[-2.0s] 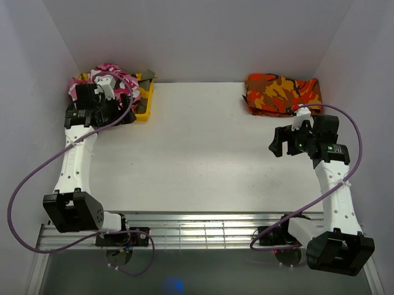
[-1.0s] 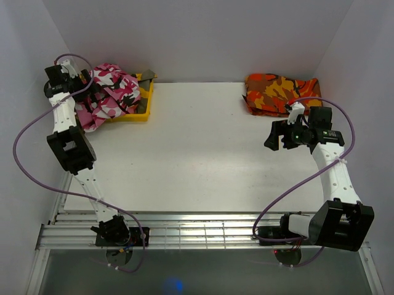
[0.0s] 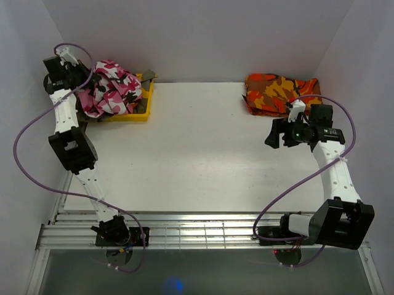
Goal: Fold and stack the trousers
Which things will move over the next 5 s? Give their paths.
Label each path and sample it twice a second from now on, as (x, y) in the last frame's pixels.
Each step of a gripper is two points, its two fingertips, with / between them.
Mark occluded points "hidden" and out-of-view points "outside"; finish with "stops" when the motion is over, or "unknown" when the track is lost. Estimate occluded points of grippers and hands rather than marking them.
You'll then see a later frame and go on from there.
pink camouflage trousers: (110, 90) (126, 90) (163, 123) (197, 158) (201, 162) (201, 162) (201, 163) (196, 164) (188, 165) (185, 168) (183, 171)
robot's left gripper: (101, 77)/(101, 77) (87, 15)/(87, 15) (161, 72)/(161, 72) (210, 138)/(217, 148) (159, 129)/(173, 134) (160, 143)/(173, 145) (172, 143)/(174, 143) (115, 122)/(115, 122) (106, 147)/(106, 147) (91, 156)/(91, 156) (94, 157)/(94, 157)
robot's right gripper: (266, 141)/(282, 138) (268, 139)/(285, 135) (266, 139)/(282, 135) (264, 138)/(280, 133) (242, 137)/(255, 132) (214, 133)/(224, 124) (223, 147)/(235, 141) (228, 148)/(229, 148) (241, 146)/(250, 142) (185, 145)/(194, 133) (183, 152)/(185, 149)

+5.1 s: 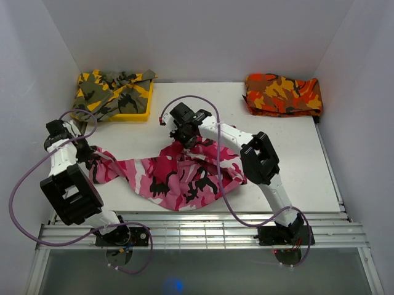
pink camouflage trousers: (182, 172) (188, 167) (192, 167) (195, 171) (198, 172) (198, 173) (198, 173) (198, 173) (199, 172) (204, 167) (205, 165)
robot's left gripper: (94, 157)/(94, 157) (91, 151)/(91, 151) (84, 148)/(84, 148) (79, 149)/(79, 149) (68, 138)/(87, 140) (96, 151)/(108, 155) (107, 156)/(115, 163) (109, 155)/(117, 164) (103, 139)/(112, 150) (83, 143)/(95, 149) (88, 148)/(98, 154)
robot's right gripper: (186, 146)/(186, 146) (224, 106)/(224, 106) (293, 147)/(293, 147) (303, 171)/(303, 171) (304, 159)/(322, 150) (285, 157)/(294, 151) (281, 165)/(289, 158) (284, 147)/(291, 140) (284, 162)/(284, 162) (295, 142)/(296, 142) (295, 145)/(295, 145)

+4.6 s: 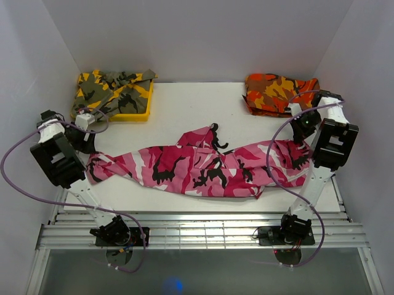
pink camouflage trousers: (205, 165) (205, 165) (209, 161) (212, 160) (212, 160) (211, 160) (208, 162) (207, 161) (209, 160) (209, 159) (212, 155)
robot's left gripper: (83, 145)/(95, 151) (93, 149)/(99, 153) (91, 127)/(91, 127) (102, 168)/(102, 168) (66, 139)/(76, 145) (88, 131)/(96, 136) (101, 165)/(105, 167) (102, 138)/(108, 144) (105, 147)/(109, 151) (109, 145)/(114, 151) (112, 149)/(112, 149)
robot's right gripper: (295, 143)/(296, 143) (294, 146)/(294, 146) (294, 145)/(294, 145) (296, 144)/(296, 144) (298, 146)/(298, 146) (298, 146)/(299, 146) (299, 146)/(300, 146) (299, 139)/(300, 139) (300, 136)/(300, 136) (299, 132)/(300, 132) (300, 129)/(300, 128)

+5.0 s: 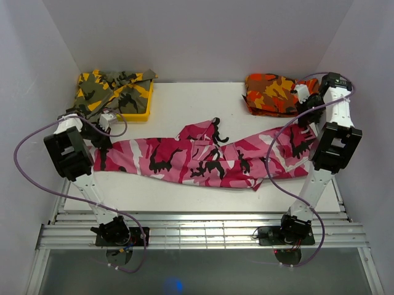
pink camouflage trousers: (212, 155) (217, 143) (221, 145) (224, 152) (227, 155) (228, 156) (226, 158) (224, 160) (221, 163) stops
robot's left gripper: (112, 146)/(112, 146) (91, 126)/(91, 126) (92, 162)/(103, 171) (111, 117)/(121, 131) (144, 115)/(153, 125) (190, 108)/(197, 117) (177, 141)/(181, 146) (189, 113)/(190, 127) (197, 125)/(189, 137) (198, 126)/(195, 130) (198, 122)/(198, 122)
robot's right gripper: (300, 126)/(301, 126) (316, 114)/(316, 114) (309, 177)/(318, 159) (319, 142)/(332, 124) (315, 155)/(329, 138) (284, 149)/(295, 142) (288, 153)/(298, 149) (285, 147)/(294, 143) (283, 151)/(292, 147) (282, 153)/(290, 149) (284, 160)/(291, 156)

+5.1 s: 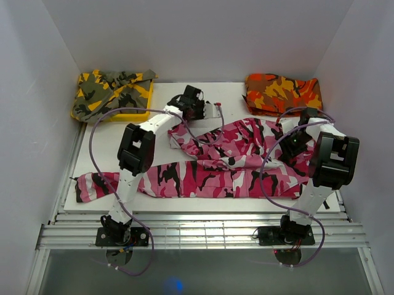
pink camouflage trousers: (221, 163) (219, 153) (212, 160) (212, 160) (212, 160) (212, 160) (212, 160) (212, 160) (212, 159) (211, 158) (208, 157)
robot's left gripper: (196, 114)/(196, 114) (126, 73)/(126, 73) (94, 122)/(94, 122) (91, 140)/(93, 139) (115, 160)/(120, 164) (117, 172)/(121, 176) (113, 159)/(117, 164) (115, 172)/(116, 174) (109, 153)/(109, 153) (97, 128)/(97, 128) (89, 112)/(89, 112)
robot's right gripper: (285, 160)/(291, 157) (287, 159)/(293, 156) (289, 160)/(295, 156) (290, 160)/(296, 157) (290, 159)/(297, 156) (290, 160)/(296, 157) (290, 160)/(296, 157) (290, 160)/(297, 157) (292, 162)/(298, 158) (295, 159)/(302, 156) (296, 159)/(302, 156)

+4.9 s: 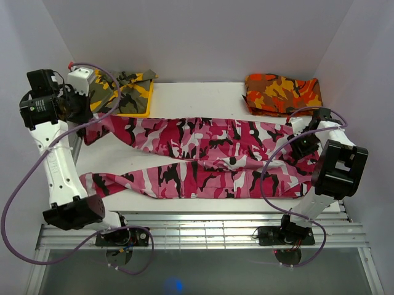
robot's left gripper: (91, 115)/(91, 115) (87, 123)/(87, 123) (81, 134)/(82, 134) (79, 137)/(92, 138) (114, 161)/(123, 162) (111, 139)/(123, 143) (84, 167)/(96, 170) (94, 182)/(102, 183) (91, 162)/(91, 162) (90, 156)/(90, 156) (58, 181)/(66, 184)
robot's right gripper: (296, 159)/(302, 156) (296, 156)/(303, 153) (295, 156)/(302, 154) (294, 159)/(301, 156) (303, 158)/(310, 156) (302, 159)/(314, 156) (283, 155)/(297, 148) (281, 157)/(295, 149) (282, 157)/(295, 150) (284, 165)/(297, 158) (296, 168)/(305, 162)

